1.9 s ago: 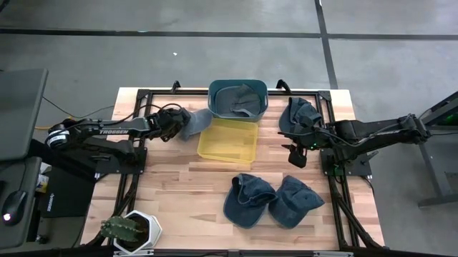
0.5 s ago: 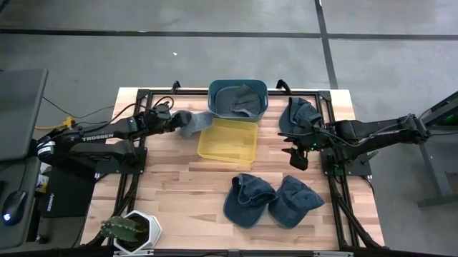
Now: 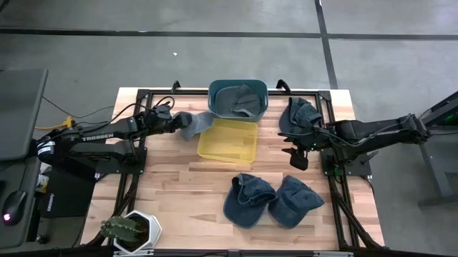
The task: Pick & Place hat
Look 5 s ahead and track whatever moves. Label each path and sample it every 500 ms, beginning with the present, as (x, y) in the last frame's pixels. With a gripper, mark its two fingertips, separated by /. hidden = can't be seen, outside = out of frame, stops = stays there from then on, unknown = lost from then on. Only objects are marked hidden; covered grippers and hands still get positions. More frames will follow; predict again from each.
robot's left gripper: (183, 122)/(192, 120) (186, 125)/(194, 127) (179, 122)/(189, 126) (184, 123)/(193, 130) (183, 134)/(191, 145) (189, 137)/(195, 149) (189, 132)/(195, 144) (188, 129)/(193, 141) (183, 123)/(191, 133) (182, 123)/(188, 131) (184, 131)/(184, 131)

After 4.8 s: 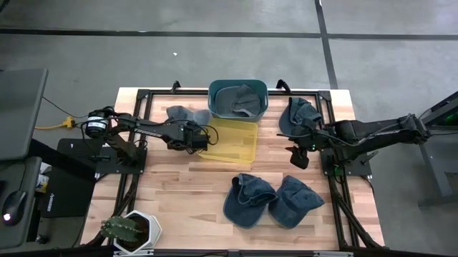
gray baseball cap: (188, 119) (188, 120) (188, 117) (191, 111) (197, 104) (202, 99) (212, 96) (222, 92) (231, 88) (244, 85) (260, 86)
robot's left gripper: (184, 129)/(185, 130) (182, 127)/(182, 127) (177, 113)/(177, 113) (182, 109)/(182, 109) (186, 98)/(186, 98) (188, 91)/(188, 91) (198, 90)/(198, 90) (208, 87)/(208, 87) (214, 83)/(214, 83) (227, 75)/(227, 75) (245, 77)/(245, 77)
robot's right gripper: (285, 149)/(288, 141) (285, 150)/(288, 142) (285, 150)/(287, 142) (278, 148)/(280, 140) (268, 142)/(270, 134) (259, 144)/(261, 136) (262, 142)/(263, 136) (267, 137)/(268, 131) (268, 132)/(268, 126) (270, 127)/(270, 121) (271, 123)/(273, 114)

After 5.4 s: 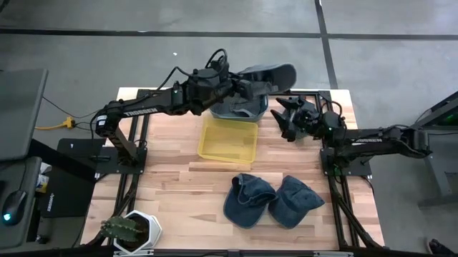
gray baseball cap: (266, 80) (270, 82) (275, 83) (277, 83) (273, 86) (271, 88) (272, 87) (275, 84) (273, 89) (259, 92) (248, 95)
robot's left gripper: (250, 71)/(250, 71) (257, 72)/(257, 72) (260, 74)/(260, 74) (262, 78)/(262, 78) (257, 86)/(257, 86) (255, 90)/(255, 90) (259, 90)/(259, 90) (260, 83)/(260, 83) (261, 78)/(266, 86) (228, 74)/(235, 86) (206, 86)/(213, 97)
robot's right gripper: (271, 110)/(275, 99) (267, 97)/(276, 86) (266, 99)/(274, 88) (270, 93)/(277, 84) (271, 92)/(275, 86) (268, 96)/(269, 95) (271, 93)/(271, 92) (272, 91)/(273, 90) (272, 97)/(272, 96) (268, 99)/(269, 98) (257, 87)/(257, 85)

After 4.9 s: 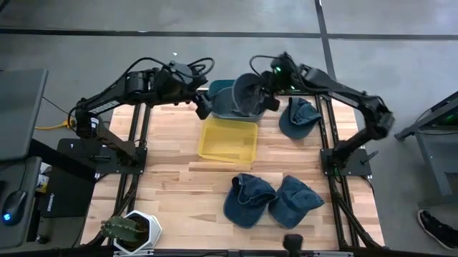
gray baseball cap: (248, 95) (247, 97) (245, 99) (244, 101) (248, 101) (249, 102) (246, 102) (245, 102) (245, 102) stops
robot's left gripper: (209, 84)/(216, 94) (203, 98)/(208, 110) (206, 106)/(209, 117) (206, 109)/(210, 120) (207, 112)/(210, 124) (207, 112)/(210, 124) (207, 112)/(210, 124) (207, 112)/(210, 124) (207, 110)/(210, 122) (207, 108)/(210, 120) (216, 108)/(218, 120)
robot's right gripper: (260, 88)/(260, 87) (254, 84)/(254, 83) (252, 89)/(252, 88) (250, 92)/(249, 91) (248, 92)/(248, 91) (247, 94)/(246, 89) (246, 94)/(245, 87) (246, 77)/(246, 69) (236, 100)/(238, 95) (256, 98)/(258, 95) (272, 90)/(275, 87)

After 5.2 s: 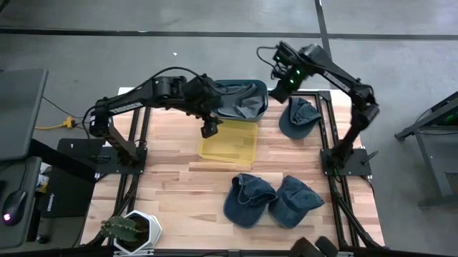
robot's left gripper: (221, 110)/(223, 122) (234, 113)/(236, 125) (237, 111)/(239, 124) (236, 107)/(239, 119) (234, 83)/(239, 93) (240, 87)/(242, 98) (241, 92)/(242, 103) (236, 97)/(236, 108) (225, 100)/(226, 110) (206, 97)/(207, 108) (192, 110)/(195, 120)
robot's right gripper: (282, 97)/(285, 94) (285, 116)/(289, 115) (291, 124)/(295, 125) (292, 124)/(301, 126) (301, 124)/(312, 130) (308, 120)/(317, 129) (304, 116)/(312, 125) (303, 116)/(310, 123) (304, 120)/(307, 122) (308, 118)/(309, 119) (307, 118)/(308, 118)

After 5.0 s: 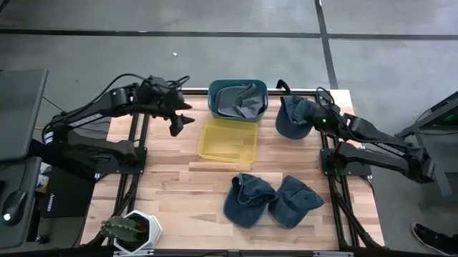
blue baseball cap: (296, 117) (282, 114) (264, 114) (252, 119) (249, 122) (244, 124) (238, 133) (233, 141) stops
robot's left gripper: (192, 110)/(195, 120) (205, 111)/(208, 121) (219, 111)/(222, 120) (222, 104)/(227, 111) (223, 104)/(230, 109) (229, 111)/(235, 115) (233, 122)/(235, 127) (231, 136)/(230, 141) (231, 140)/(231, 145) (232, 140)/(232, 142) (232, 140)/(232, 140)
robot's right gripper: (307, 118)/(308, 118) (298, 109)/(299, 110) (275, 114)/(275, 113) (264, 120)/(265, 119) (264, 120)/(264, 119) (259, 122)/(259, 121) (253, 131)/(254, 130) (246, 135)/(246, 134) stops

